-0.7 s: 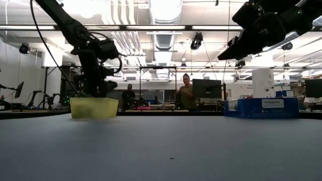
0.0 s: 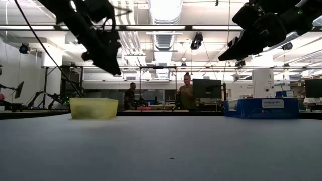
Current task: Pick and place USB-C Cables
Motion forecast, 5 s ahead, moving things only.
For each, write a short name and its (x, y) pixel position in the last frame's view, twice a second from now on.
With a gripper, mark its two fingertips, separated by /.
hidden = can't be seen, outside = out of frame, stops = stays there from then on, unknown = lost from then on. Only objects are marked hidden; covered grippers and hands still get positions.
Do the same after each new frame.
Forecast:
robot's left gripper: (115, 74)/(119, 75) (119, 64)/(121, 62) (119, 62)/(119, 62) (114, 52)/(114, 52) (95, 50)/(95, 50) (81, 48)/(81, 48) (77, 43)/(77, 43) (77, 46)/(77, 46) stops
robot's right gripper: (221, 57)/(220, 58) (222, 58)/(220, 59) (222, 60)/(221, 61) (224, 60)/(222, 60) (233, 51)/(232, 51) (246, 42)/(244, 42) (255, 34)/(253, 35) (255, 34)/(253, 34) (254, 36)/(252, 38) stops

